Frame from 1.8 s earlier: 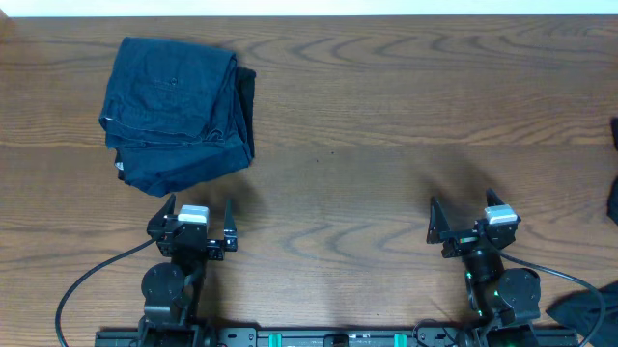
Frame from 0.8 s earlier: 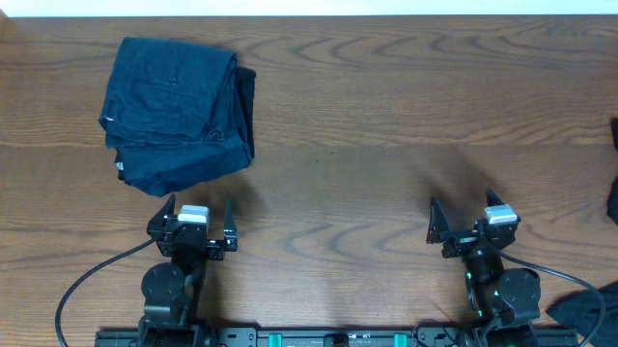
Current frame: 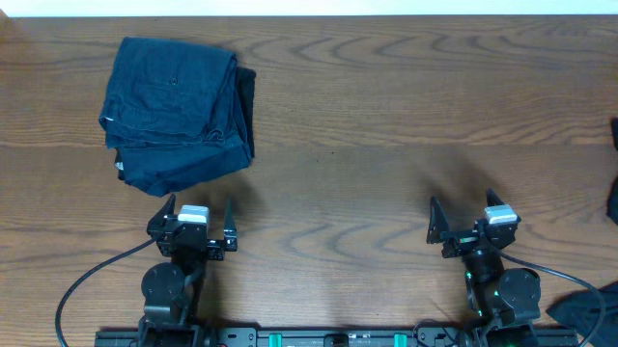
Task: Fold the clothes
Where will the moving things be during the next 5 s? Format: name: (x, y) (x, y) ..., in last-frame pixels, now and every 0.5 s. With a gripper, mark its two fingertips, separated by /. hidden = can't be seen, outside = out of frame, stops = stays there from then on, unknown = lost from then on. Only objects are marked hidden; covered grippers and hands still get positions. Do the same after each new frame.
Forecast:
robot's right gripper: (434, 198)/(485, 191) (439, 198)/(489, 193) (493, 162)/(560, 167) (527, 117)/(589, 136) (590, 145)/(616, 164) (612, 191)/outside (607, 200)/outside (616, 209)/outside outside outside outside

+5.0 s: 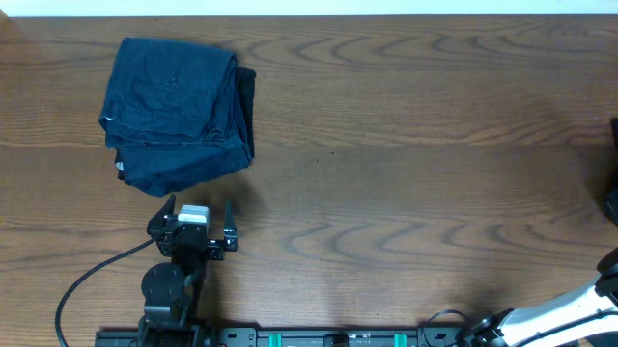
black t-shirt: (614, 214) (604, 210) (547, 181) (489, 177) (442, 181) (442, 181) (442, 181) (442, 181) (444, 178) stops
robot's right gripper: outside (551, 156)/(551, 156) (420, 144)/(420, 144) (303, 195)/(308, 194) (310, 180)/(332, 172) (415, 126)/(436, 127) (495, 96)/(495, 96) (486, 104)/(486, 104) (489, 75)/(489, 75) (495, 56)/(507, 60) (527, 79)/(541, 84)

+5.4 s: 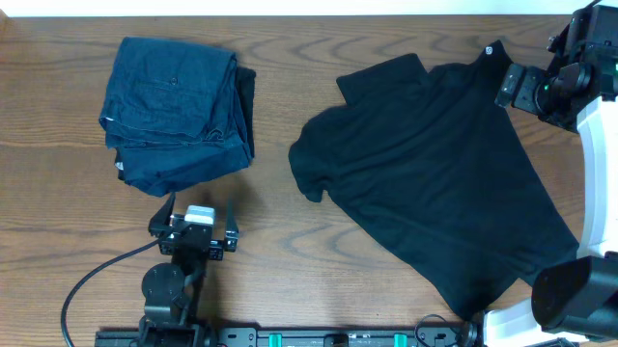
robot's left gripper: (175, 195)/(226, 200) (205, 198)/(252, 211) (250, 180)/(291, 190) (284, 169)/(318, 177) (278, 178)/(305, 175) (290, 180)/(302, 177) (296, 186)/(318, 181) (307, 185)/(308, 185) (294, 166)/(295, 166) (327, 169)/(328, 169) (366, 185)/(381, 197)

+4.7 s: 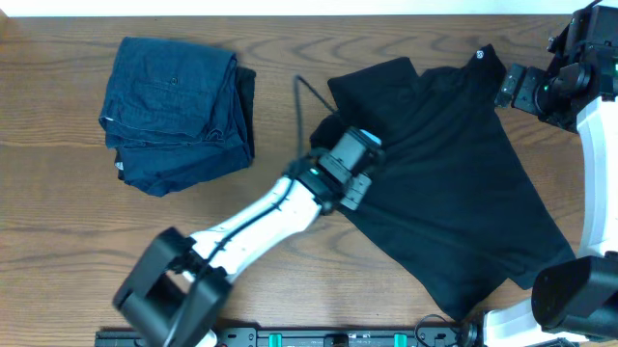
robot's left gripper: (348, 173)/(349, 174) (367, 181)/(386, 196) (354, 162)/(375, 176) (333, 172)/(349, 180) (338, 183)/(346, 187) (354, 165)/(362, 168) (363, 153)/(374, 158) (341, 164)/(366, 178) (342, 168)/(362, 182) (341, 158)/(360, 170) (341, 160)/(360, 172)

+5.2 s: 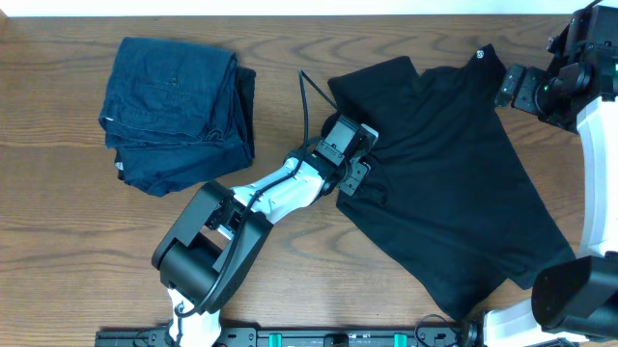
black t-shirt: (444, 179) (444, 179) (443, 180) (438, 182) (427, 187) (423, 188) (419, 189) stops
robot's left gripper: (343, 160)/(360, 171) (353, 166)/(354, 167) (350, 165)/(351, 165) (319, 178)/(320, 178) (279, 189)/(281, 189) (266, 210)/(272, 212) (253, 224)/(259, 225) (226, 226)/(249, 228) (247, 221)/(249, 221) (281, 222)/(282, 222) (273, 204)/(274, 204)

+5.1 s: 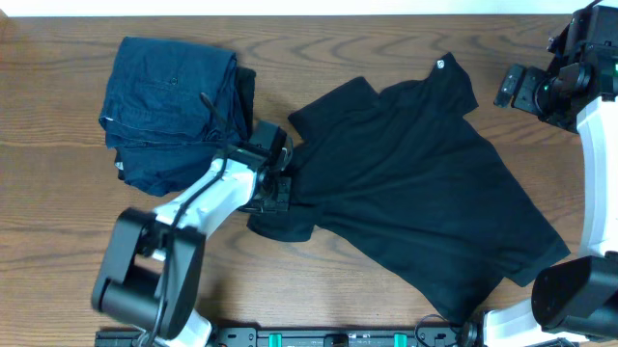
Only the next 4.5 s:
robot's left gripper: (274, 204)/(275, 204) (255, 179)/(256, 179) (262, 173)/(263, 173) (279, 209)/(280, 209) (285, 216)/(286, 216) (279, 236)/(280, 236) (284, 213)/(285, 213) (289, 187)/(290, 187) (287, 193)/(288, 193) (285, 192)/(286, 192)
robot's right gripper: (501, 93)/(552, 112) (501, 93)/(552, 112) (501, 93)/(552, 112) (501, 93)/(552, 112) (501, 93)/(552, 112) (501, 93)/(552, 112) (501, 93)/(552, 112) (501, 93)/(552, 112) (512, 138)/(513, 139) (523, 207)/(523, 207)

